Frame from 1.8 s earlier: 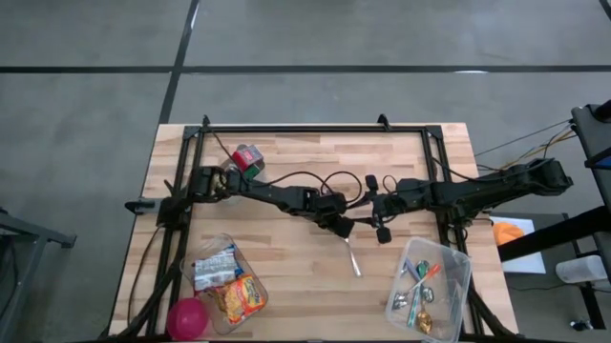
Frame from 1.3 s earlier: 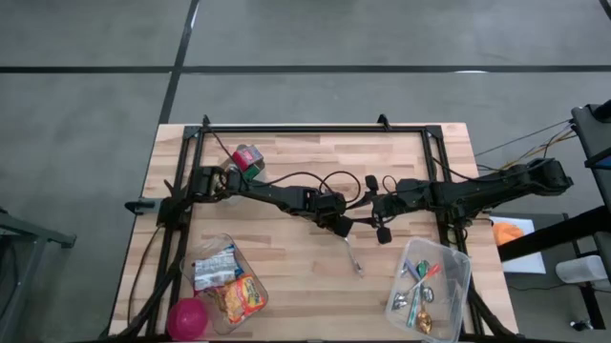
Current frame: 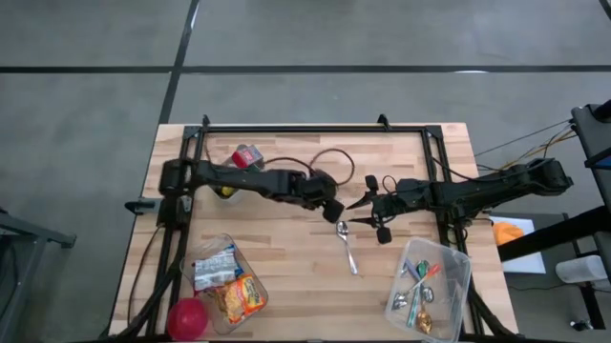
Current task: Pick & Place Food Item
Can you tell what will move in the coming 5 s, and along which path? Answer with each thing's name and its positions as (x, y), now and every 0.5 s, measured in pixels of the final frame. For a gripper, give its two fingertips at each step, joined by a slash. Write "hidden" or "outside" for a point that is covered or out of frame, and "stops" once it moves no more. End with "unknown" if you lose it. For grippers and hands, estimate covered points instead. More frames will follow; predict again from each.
robot's left gripper: (324, 199)/(337, 208) (284, 161)/(299, 173) (237, 153)/(251, 163) (226, 172)/(237, 179) (245, 185)/(247, 202) (243, 186)/(245, 202) (243, 186)/(245, 202) (242, 189)/(244, 205) stops

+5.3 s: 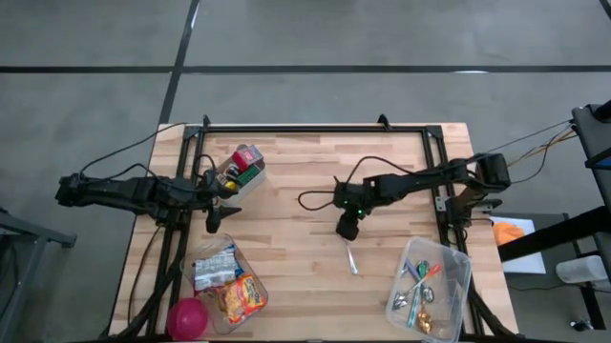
silver spoon: (347, 246) (347, 246) (347, 246) (347, 246) (350, 246) (352, 247) (352, 248) (352, 254) (369, 267) (403, 285) hidden
robot's right gripper: (340, 225)/(343, 218) (338, 224)/(341, 215) (339, 228)/(343, 214) (338, 231)/(340, 222) (338, 229)/(339, 227) (338, 229)/(338, 229) (338, 231)/(338, 231) (335, 231)/(335, 231) (349, 239)/(349, 239) (390, 247)/(390, 247) (423, 261)/(423, 261)

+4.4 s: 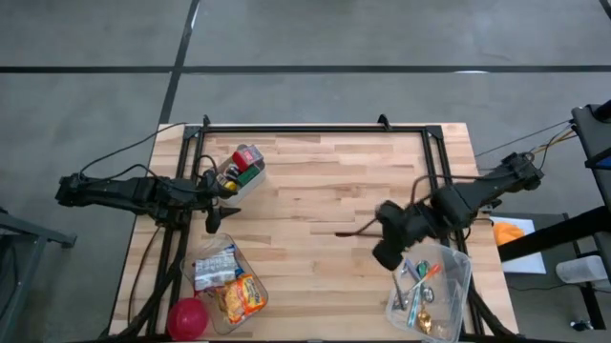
silver spoon: (396, 280) (416, 295) hidden hidden hidden hidden hidden hidden hidden (401, 294) (402, 294)
robot's right gripper: (381, 244)/(381, 244) (420, 258)/(420, 258) (425, 265)/(425, 265) (416, 270)/(416, 270) (413, 269)/(413, 269) (410, 270)/(413, 268) (409, 271)/(413, 267) (409, 274)/(413, 270) (382, 259)/(385, 254) (359, 242)/(359, 241) (328, 238)/(328, 238)

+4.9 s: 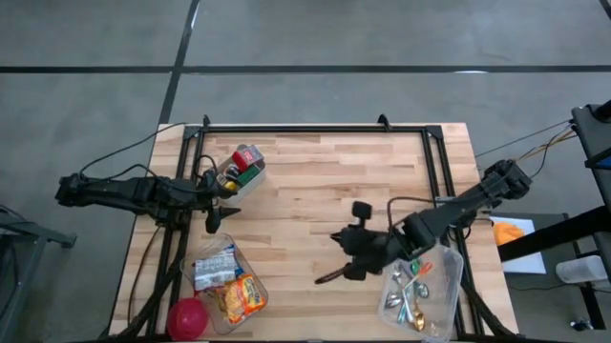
robot's right gripper: (334, 237)/(334, 237) (320, 233)/(320, 232) (343, 206)/(343, 206) (373, 203)/(373, 203) (388, 198)/(388, 198) (388, 203)/(388, 203) (387, 207)/(387, 207) stops

